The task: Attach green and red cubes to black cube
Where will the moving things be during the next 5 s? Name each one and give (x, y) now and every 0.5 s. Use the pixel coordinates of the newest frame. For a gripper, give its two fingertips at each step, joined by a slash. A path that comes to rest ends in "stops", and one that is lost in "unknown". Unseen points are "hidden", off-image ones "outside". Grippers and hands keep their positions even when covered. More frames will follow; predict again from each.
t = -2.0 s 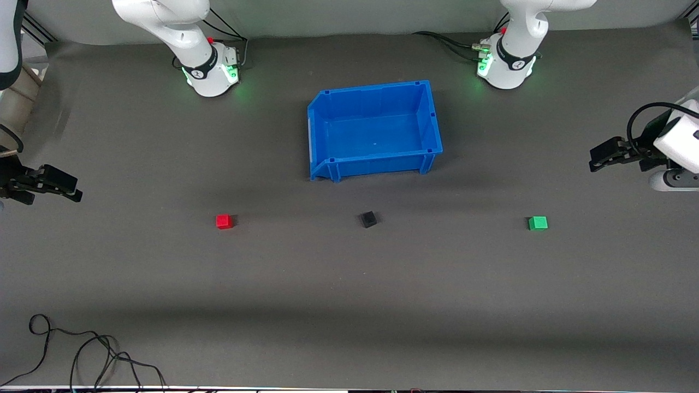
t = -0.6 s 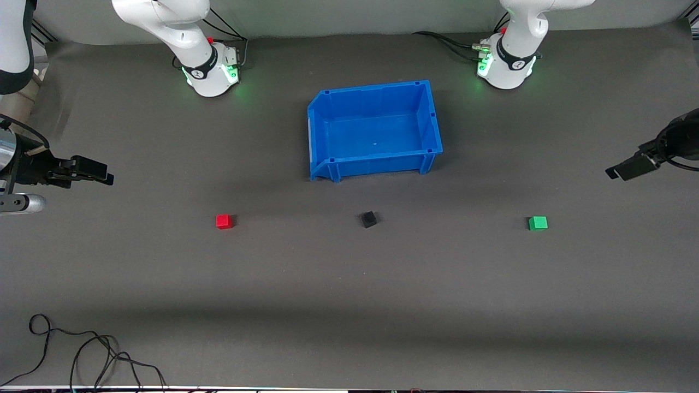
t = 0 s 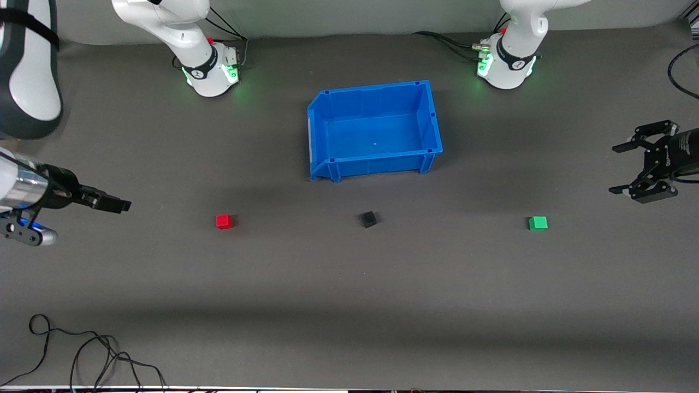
red cube: (224, 222) (224, 222) (224, 222) (224, 222) (224, 222) (224, 222) (224, 222) (224, 222) (224, 221) (227, 217) (240, 219)
green cube: (537, 223) (537, 223) (537, 223) (537, 223) (537, 223) (532, 227) (521, 237) (477, 235) (425, 230) (394, 219) (381, 218)
robot's left gripper: (612, 189)/(615, 152) (593, 209)/(588, 175) (568, 228)/(560, 198) (555, 234)/(546, 207) (546, 235)/(538, 210) (542, 231)/(539, 221) (532, 246)/(529, 235) (479, 243)/(477, 231) (426, 238)/(424, 227) (397, 226)/(394, 216) (383, 224)/(380, 214)
robot's right gripper: (96, 193)/(129, 206) (113, 206)/(143, 223) (130, 209)/(155, 232) (123, 207)/(144, 233) (170, 191)/(182, 220) (209, 202)/(213, 232) (215, 202)/(219, 230) (214, 204)/(217, 230) (217, 210)/(220, 228) (221, 213)/(223, 224) (234, 215)/(237, 227)

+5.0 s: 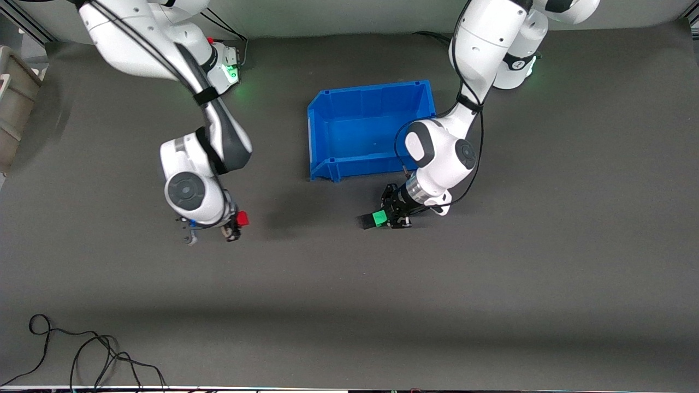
red cube: (241, 219) (301, 229) (346, 235) stops
black cube: (368, 221) (364, 228) stops
robot's left gripper: (383, 225)/(379, 215) (380, 232)/(376, 221) (376, 236)/(374, 226) (374, 236)/(372, 225) (374, 237)/(372, 224) (381, 245)/(376, 218) (433, 262)/(431, 232) (520, 238)/(534, 211) (545, 215)/(573, 197) (569, 202)/(609, 203) (581, 192)/(625, 194)
robot's right gripper: (237, 215)/(240, 227) (297, 225)/(298, 237) (341, 231)/(343, 243) (343, 234)/(345, 245) (345, 232)/(346, 247) (341, 228)/(344, 257) (269, 248)/(278, 280) (173, 235)/(200, 258) (90, 214)/(123, 226) (82, 185)/(121, 193) (77, 190)/(117, 195)

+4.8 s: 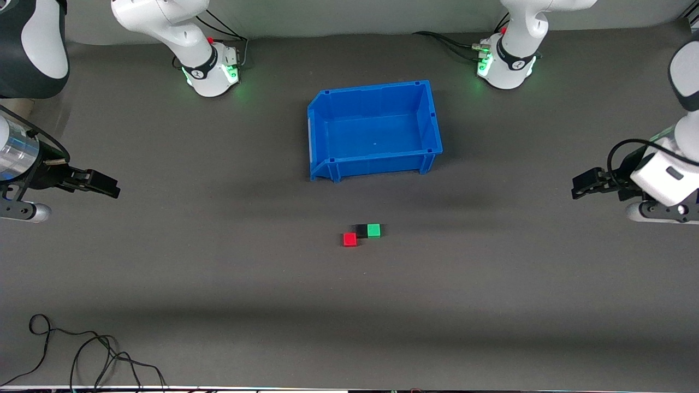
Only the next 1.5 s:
robot's left gripper: (576, 195)/(619, 196) (584, 190)/(628, 192) (584, 187)/(629, 189) (584, 185)/(628, 186)

